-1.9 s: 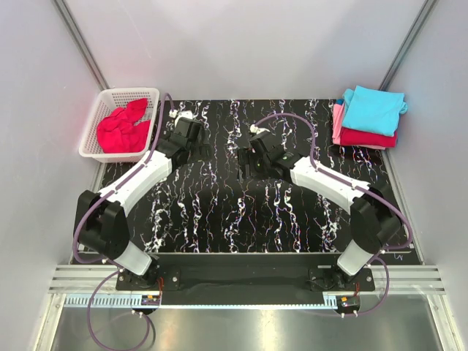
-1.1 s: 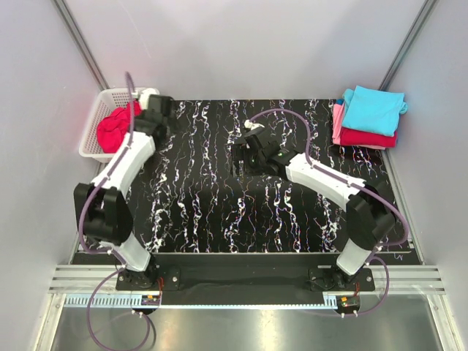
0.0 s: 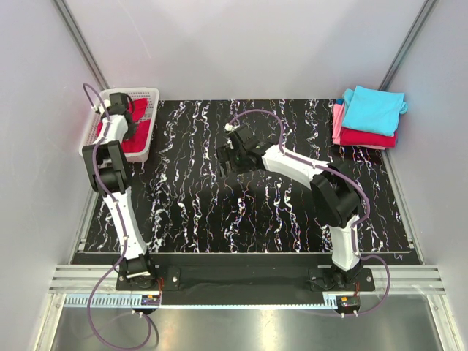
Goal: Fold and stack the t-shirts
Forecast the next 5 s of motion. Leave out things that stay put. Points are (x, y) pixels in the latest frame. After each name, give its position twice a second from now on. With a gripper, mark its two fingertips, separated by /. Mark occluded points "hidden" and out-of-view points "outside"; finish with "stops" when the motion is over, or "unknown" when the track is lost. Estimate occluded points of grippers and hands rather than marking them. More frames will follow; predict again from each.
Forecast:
red t-shirt: (123, 129) (127, 126) (175, 103) (244, 149) (282, 205) (291, 218) stops
robot's left gripper: (129, 137)/(129, 137) (133, 112)/(133, 112) (175, 70)/(175, 70) (271, 114)/(271, 114) (180, 88)/(216, 90) (210, 147)/(237, 149) (231, 174)/(254, 176) (241, 179)/(261, 180) (255, 183)/(270, 182) (273, 191)/(285, 192) (286, 217)/(298, 220)
robot's right gripper: (222, 175)/(242, 171) (227, 174)/(247, 171) (253, 157)/(276, 159) (309, 144)/(331, 157) (302, 148)/(325, 161) (291, 164)/(315, 173) (291, 184)/(306, 188) (293, 198)/(304, 201) (293, 205)/(304, 209) (311, 212)/(317, 215) (339, 191)/(346, 197)

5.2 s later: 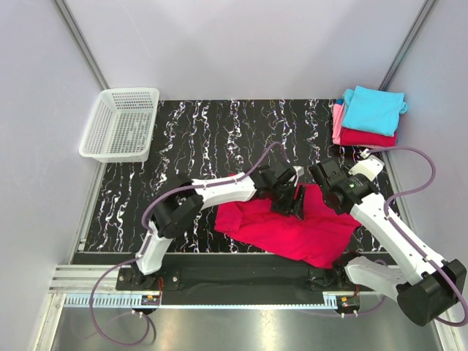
red t-shirt: (291, 218) (291, 218) (291, 218) (291, 218) (290, 217) (283, 216) (256, 211) (235, 207) (234, 207) (228, 200) (211, 186)
robot's left gripper: (289, 215)/(303, 218) (296, 210)/(311, 213) (294, 216)/(304, 218) (300, 216)/(301, 216) (291, 205)/(291, 205) (226, 150)/(226, 150) (182, 142)/(182, 142) (161, 143)/(161, 143) (159, 145)/(159, 145) (156, 145)/(156, 145) (123, 140)/(123, 140)
robot's right gripper: (344, 189)/(352, 195) (351, 189)/(359, 196) (350, 191)/(358, 198) (348, 194)/(357, 200) (346, 194)/(355, 201) (338, 190)/(350, 199) (323, 188)/(334, 195) (309, 193)/(318, 199) (297, 176)/(305, 180) (308, 171)/(308, 171) (306, 135)/(326, 143)

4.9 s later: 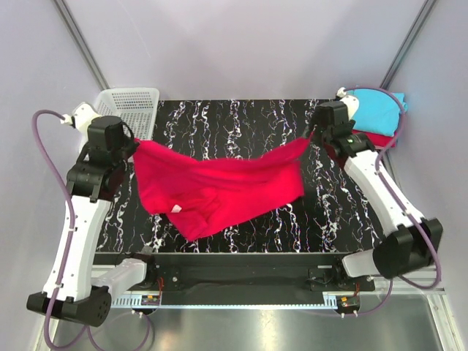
red t-shirt: (214, 184) (193, 195) stops
robot's left gripper: (126, 139)/(126, 139) (130, 143)/(130, 143) (143, 152)/(143, 152) stops
robot's right gripper: (309, 132)/(328, 139) (294, 150)/(309, 154) (267, 144)/(276, 147) (262, 147)/(269, 150) (264, 154)/(270, 157) (267, 155)/(273, 158) (266, 156)/(271, 158) (261, 156)/(264, 158) (265, 159)/(270, 160) (268, 154)/(275, 155) (267, 157)/(273, 158)

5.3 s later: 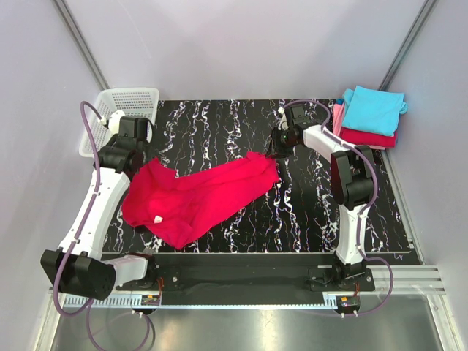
red t-shirt: (192, 197) (192, 197) (222, 179) (221, 182) (222, 172) (216, 197) (221, 209) (232, 198) (238, 187) stops
robot's left gripper: (147, 154)/(147, 154) (146, 154)/(146, 154) (131, 134)/(131, 134) (79, 126)/(79, 126) (81, 83)/(81, 83) outside (93, 85)/(93, 85) (174, 104)/(174, 104) (170, 116)/(184, 109) (173, 123)/(188, 116) (175, 169)/(189, 164)
robot's right gripper: (266, 157)/(270, 158) (268, 158)/(268, 158) (315, 124)/(315, 124) (352, 128)/(352, 128) (363, 114)/(363, 114) (434, 165)/(434, 165) (353, 119)/(353, 119) (308, 123)/(308, 123) (297, 108)/(308, 108) (290, 138)/(301, 140) (279, 167)/(293, 169)

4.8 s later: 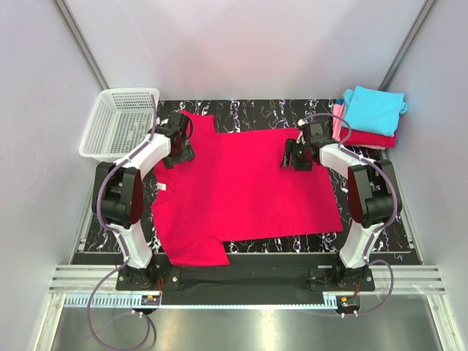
red t-shirt: (238, 187) (238, 186) (241, 182) (245, 177) (245, 174) (245, 174) (245, 174) (246, 176) (248, 184) (248, 195) (248, 199)
robot's left gripper: (174, 166)/(188, 160) (178, 174)/(192, 170) (182, 162)/(196, 158) (182, 146)/(195, 140) (189, 135)/(201, 129) (185, 133)/(197, 127) (193, 148)/(206, 145) (190, 165)/(202, 162) (192, 174)/(205, 172) (194, 187)/(207, 184) (192, 164)/(208, 160)
robot's right gripper: (281, 167)/(294, 169) (281, 168)/(295, 170) (282, 157)/(297, 159) (286, 151)/(301, 153) (285, 151)/(299, 154) (287, 145)/(301, 148) (287, 151)/(302, 152) (291, 156)/(305, 157) (293, 167)/(308, 168) (293, 183)/(308, 184) (295, 158)/(313, 159)

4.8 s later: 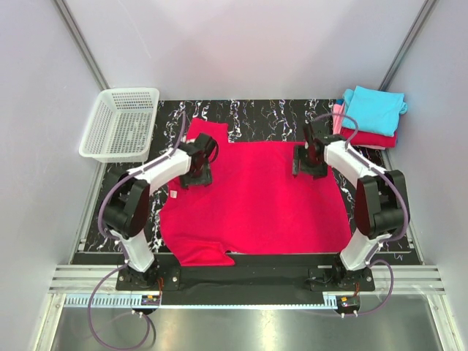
robot's left gripper: (189, 187)/(204, 185) (190, 123)/(203, 117) (184, 125)/(195, 118) (187, 120)/(197, 113) (189, 124)/(195, 119) (193, 122)/(193, 122) (195, 123)/(195, 123) (195, 111)/(195, 111) stops
robot's right gripper: (295, 176)/(312, 178) (296, 144)/(315, 147) (294, 140)/(311, 144) (294, 141)/(310, 145) (297, 144)/(313, 148) (297, 146)/(313, 150) (311, 144)/(326, 150) (313, 148)/(332, 154) (314, 145)/(331, 150) (322, 142)/(338, 147) (322, 140)/(325, 141)

